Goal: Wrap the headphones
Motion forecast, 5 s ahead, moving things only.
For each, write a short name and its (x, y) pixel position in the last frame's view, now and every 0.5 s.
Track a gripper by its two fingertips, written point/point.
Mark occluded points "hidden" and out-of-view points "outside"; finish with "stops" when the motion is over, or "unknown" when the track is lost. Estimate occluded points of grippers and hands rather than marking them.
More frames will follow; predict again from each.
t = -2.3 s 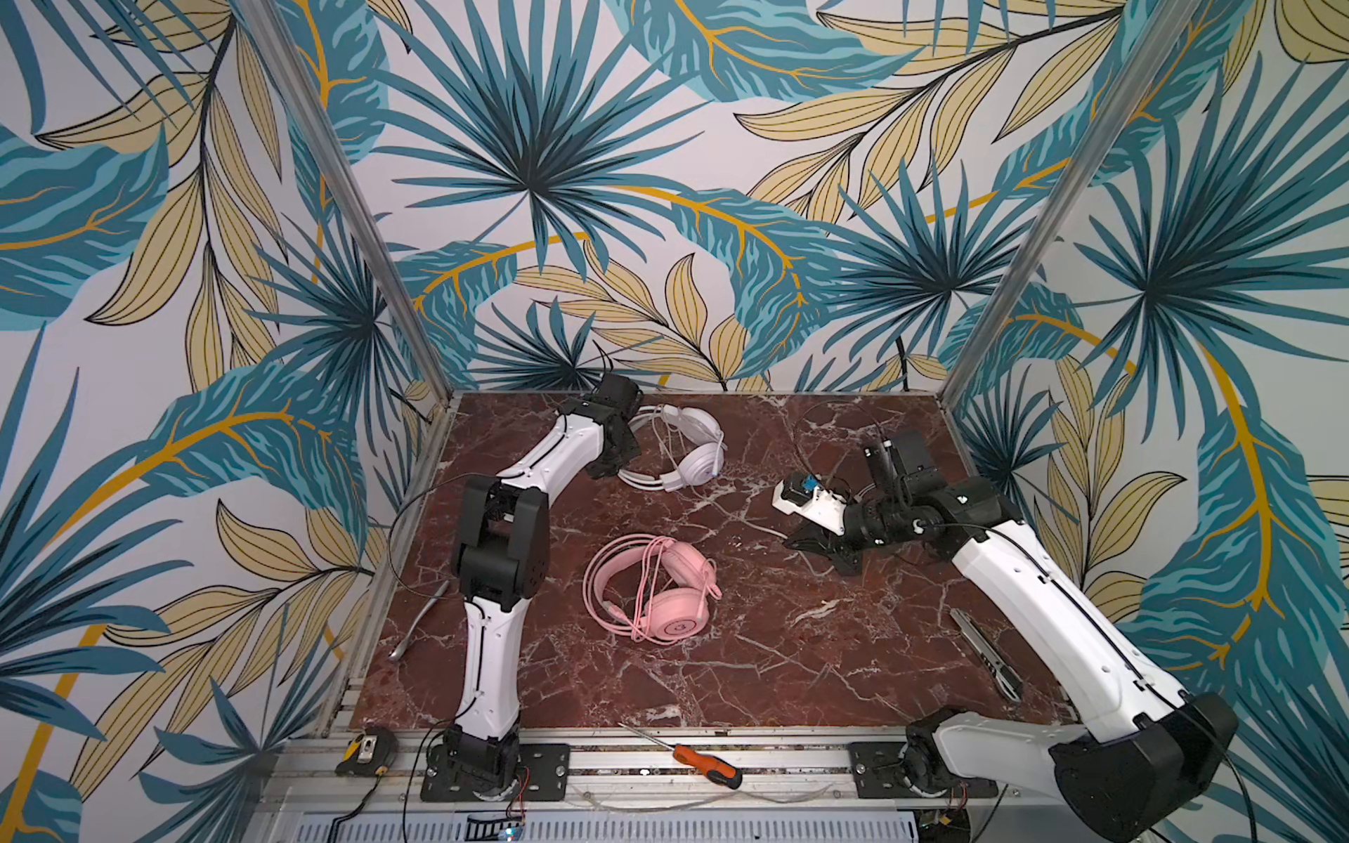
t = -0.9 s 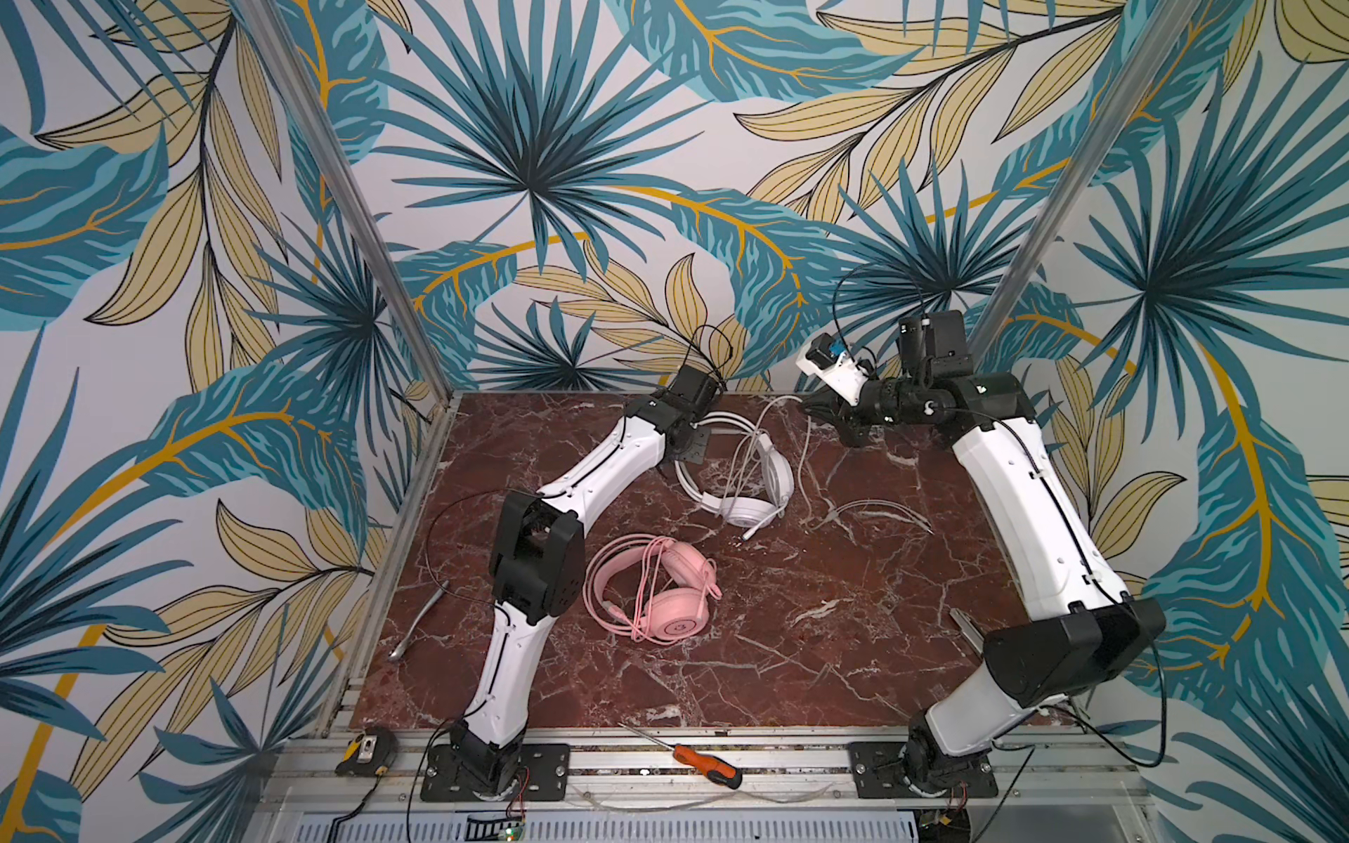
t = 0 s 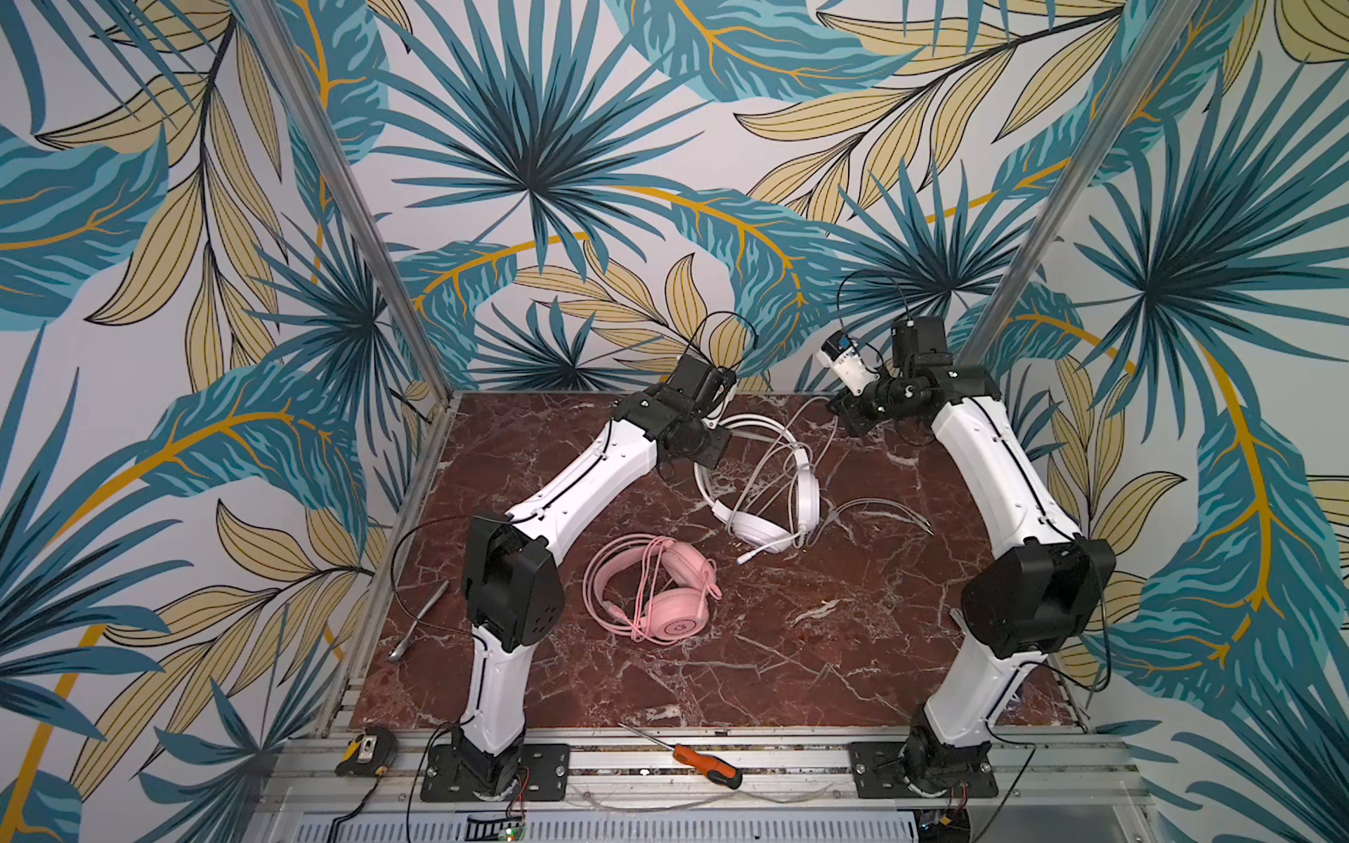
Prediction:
white headphones with cable: (759, 487) (757, 491) (750, 488) (745, 487) (737, 478) (736, 476) (736, 476) (727, 466) (705, 440) stops
left gripper: (706, 464)/(715, 457) (700, 471)/(708, 464) (690, 472)/(697, 465) (683, 475)/(690, 469) (674, 467)/(682, 461) (672, 466)/(681, 459) (672, 466)/(681, 459) (663, 462)/(671, 456) (643, 455)/(650, 448) stops
right gripper: (828, 407)/(833, 413) (816, 457)/(820, 463) (812, 492)/(815, 499) (812, 509)/(815, 516) (829, 537)/(835, 542) (831, 531)/(837, 535) (829, 533)/(835, 537) (828, 540)/(835, 544) (830, 547)/(836, 551) (828, 544)/(835, 548) (827, 527)/(833, 531)

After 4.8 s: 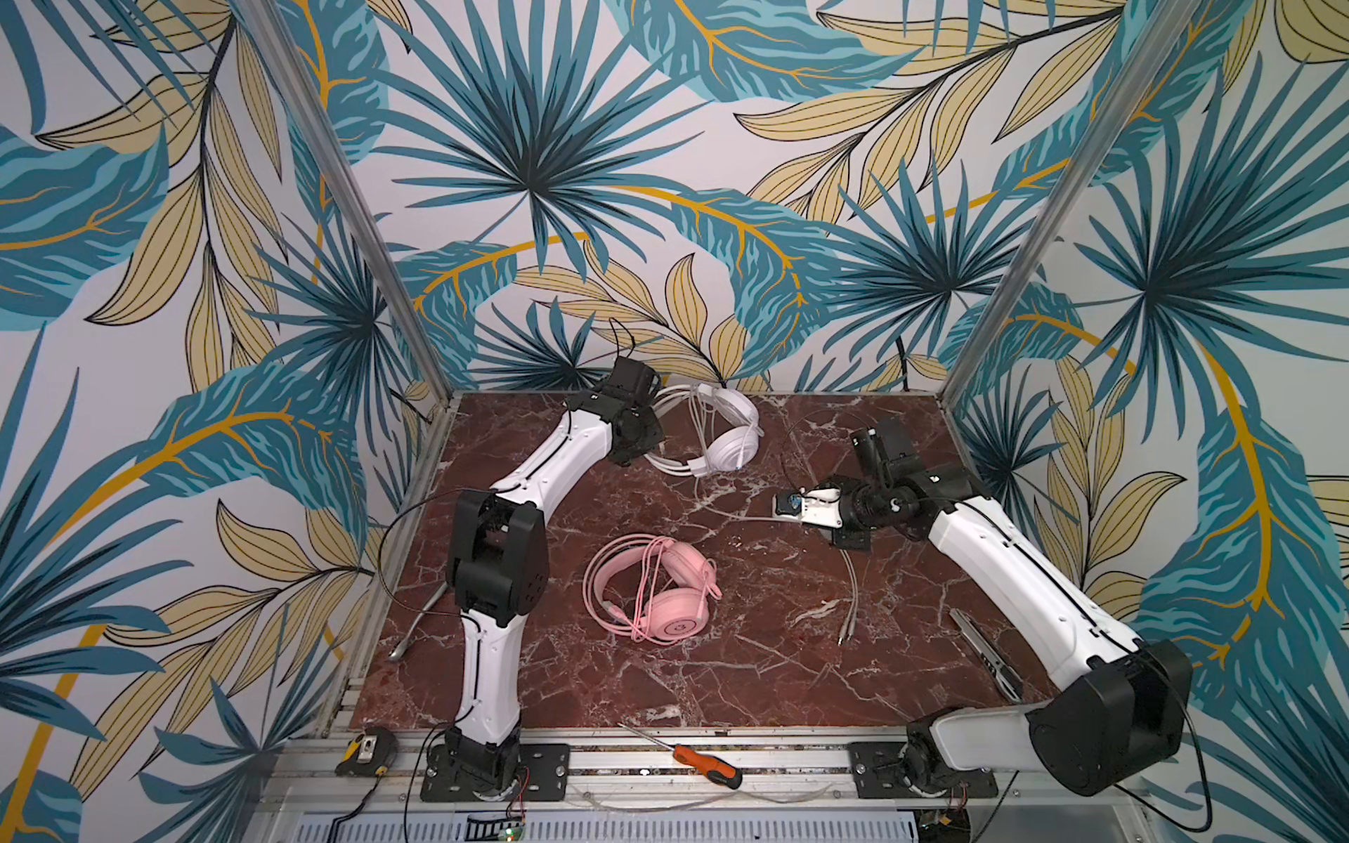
white headphones with cable: (702, 432) (706, 455) (717, 457) (742, 483) (746, 496) (749, 505) (749, 510) (746, 512) (742, 512) (737, 508) (731, 502)
left gripper: (643, 453)/(651, 449) (645, 462)/(653, 457) (653, 459)/(662, 455) (679, 472)/(687, 468) (683, 482)/(691, 478) (686, 484)/(694, 480) (686, 490)/(694, 486) (683, 497)/(691, 493) (678, 502)/(687, 498) stops
right gripper: (828, 540)/(835, 544) (824, 502)/(830, 506) (822, 487)/(828, 491) (816, 457)/(822, 462) (806, 442)/(812, 448) (793, 457)/(798, 463) (792, 476)/(796, 483) (806, 485)/(810, 491) (822, 516)/(827, 523) (811, 580)/(816, 585) (786, 607)/(793, 611)

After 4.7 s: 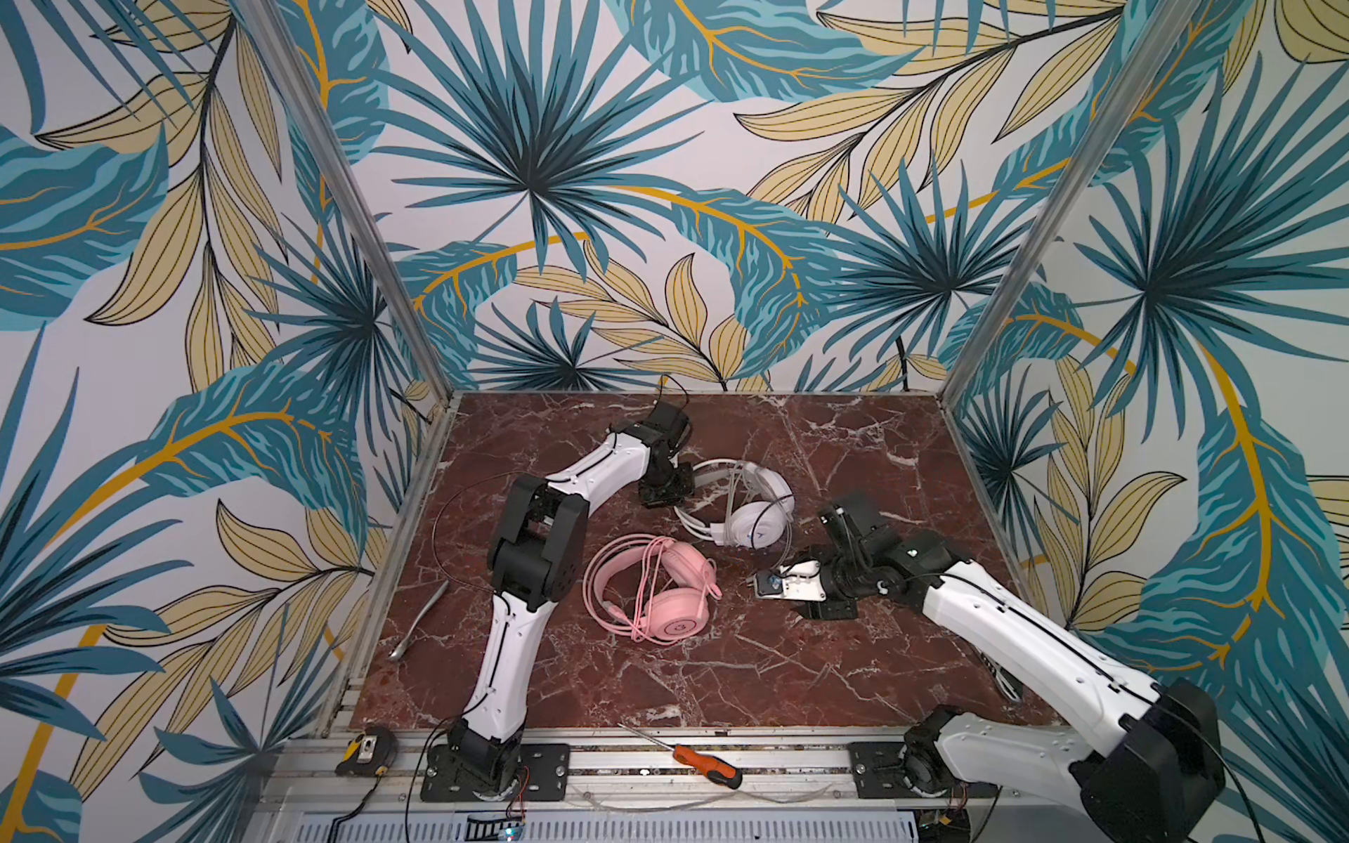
right gripper: (799, 609)/(805, 613) (778, 605)/(784, 609) (767, 586)/(774, 588) (761, 577)/(767, 580) (759, 575)/(766, 578) (756, 570)/(762, 575) (749, 552)/(755, 557) (736, 527)/(740, 533) (744, 531)/(748, 537) (751, 550)/(755, 557) (757, 567)/(764, 571)

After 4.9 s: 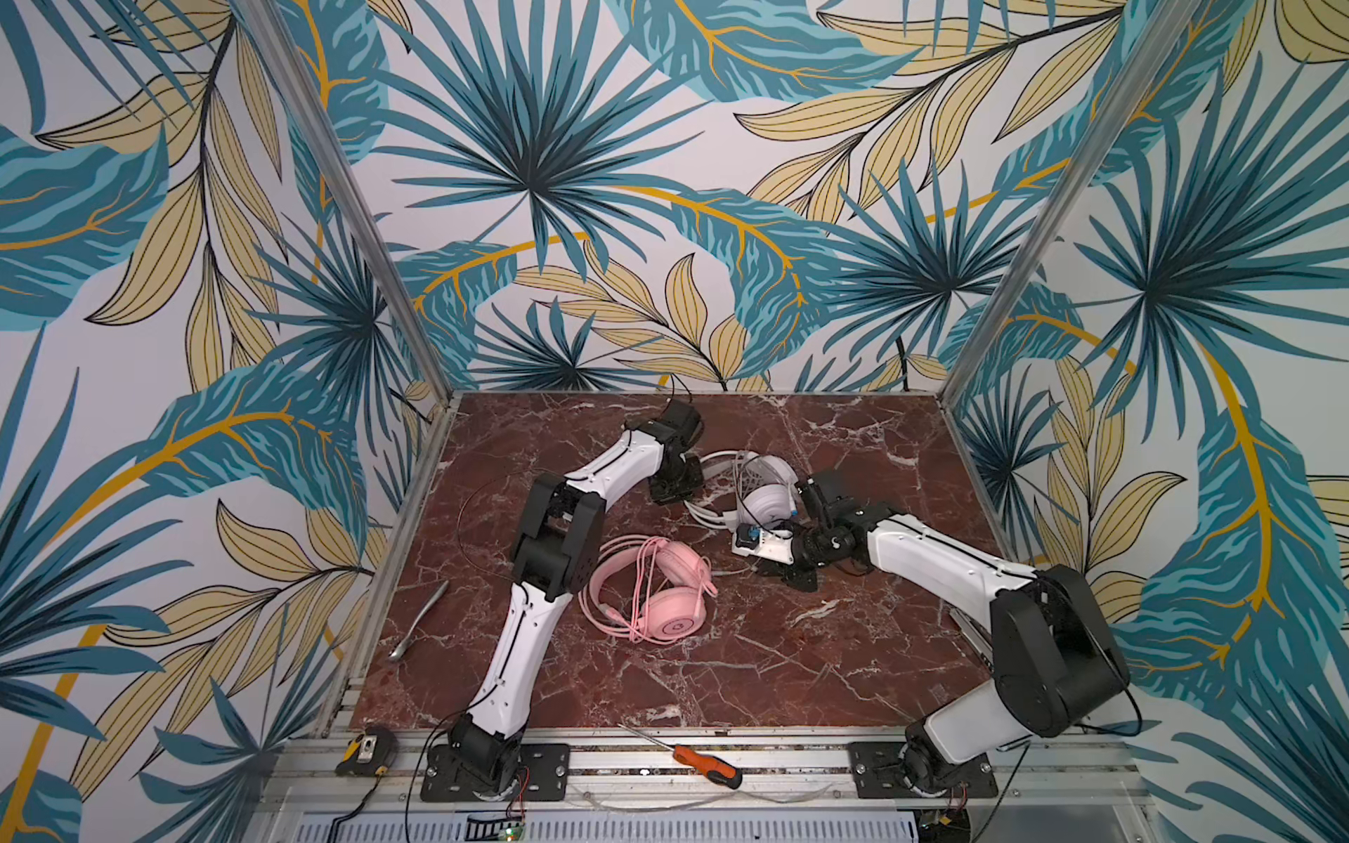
right gripper: (757, 567)/(763, 571) (761, 566)/(767, 570) (765, 565)/(771, 569) (764, 563)/(770, 567) (762, 562)/(768, 566) (761, 561)/(768, 565) (763, 563)/(769, 567) (759, 559)/(766, 563) (733, 531)/(738, 537) (731, 507)/(735, 513) (736, 505)/(740, 510)

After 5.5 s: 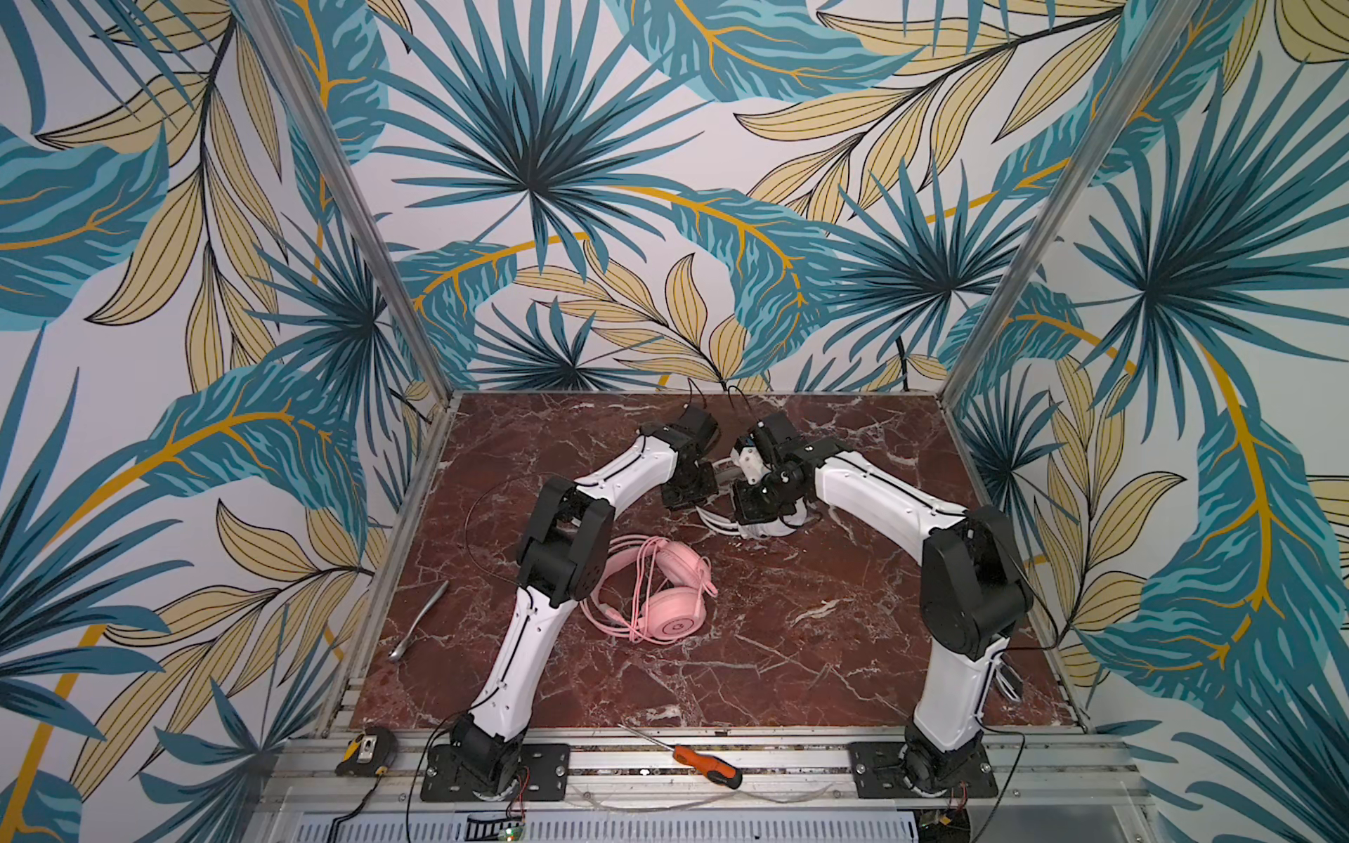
white headphones with cable: (755, 499) (755, 501) (756, 503) (757, 504) (758, 505) (761, 507) (768, 508) (777, 509) stops
left gripper: (694, 508)/(702, 504) (695, 510)/(704, 506) (697, 512)/(706, 508) (698, 512)/(706, 508) (698, 512)/(706, 508) (699, 512)/(708, 508) (707, 512)/(715, 508) (717, 512)/(726, 508) (721, 513)/(732, 508) (721, 514)/(737, 508) (715, 515)/(751, 506)
right gripper: (736, 512)/(742, 516) (732, 514)/(738, 516) (731, 513)/(739, 516) (735, 497)/(740, 508) (741, 480)/(745, 501) (777, 466)/(780, 494) (813, 468)/(815, 496) (832, 485)/(834, 508) (826, 497)/(830, 518) (814, 502)/(823, 523) (811, 504)/(821, 525)

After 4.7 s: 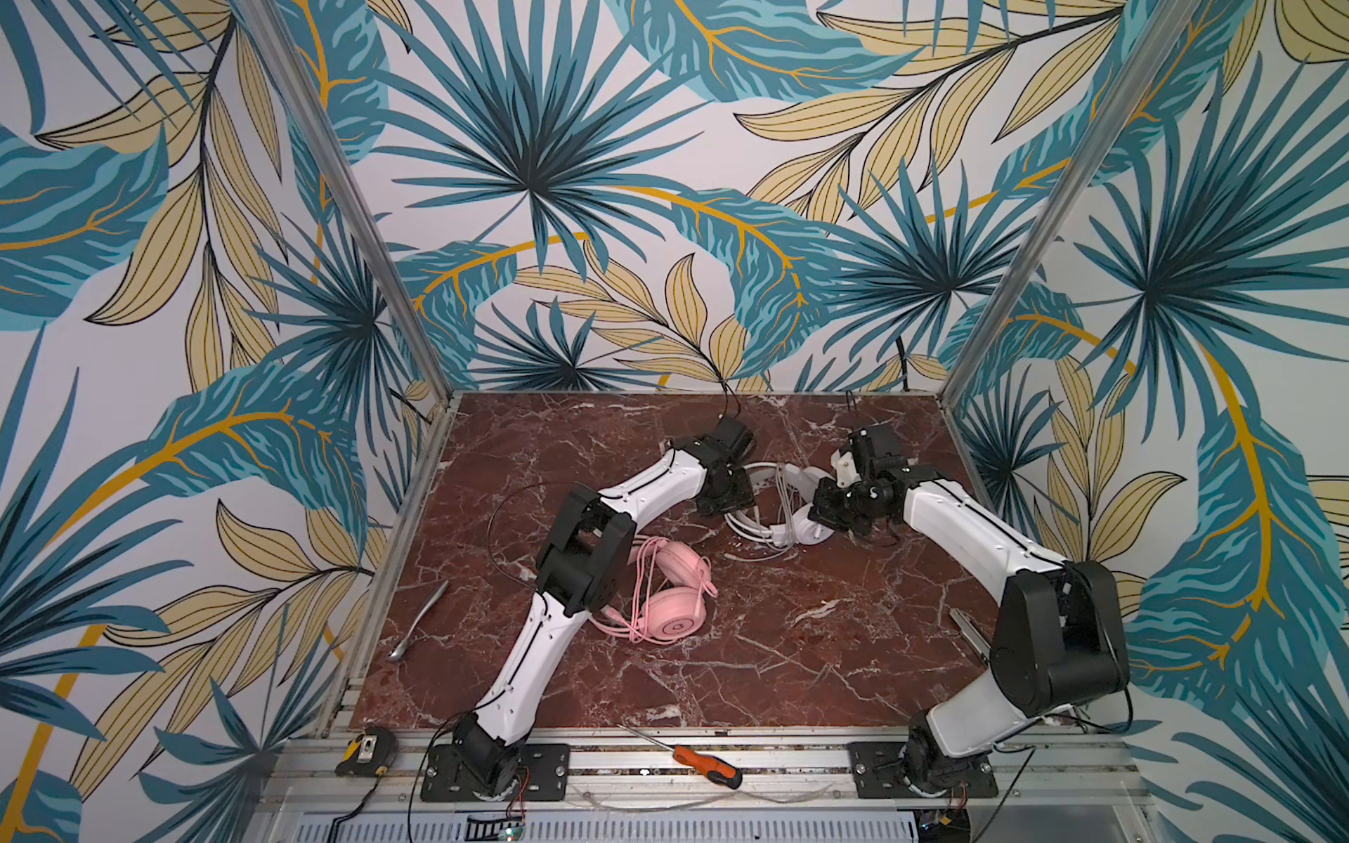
left gripper: (721, 514)/(740, 508) (711, 515)/(753, 506) (696, 518)/(747, 507) (684, 515)/(739, 505) (681, 511)/(738, 502) (683, 507)/(740, 498) (683, 499)/(741, 489) (667, 481)/(728, 466) (619, 494)/(681, 474) (572, 536)/(636, 513) (550, 577)/(615, 556)
right gripper: (809, 504)/(820, 525) (813, 504)/(822, 525) (817, 504)/(825, 525) (819, 501)/(827, 522) (820, 494)/(827, 515) (807, 492)/(816, 512) (776, 511)/(789, 527) (747, 535)/(763, 548) (736, 555)/(754, 568) stops

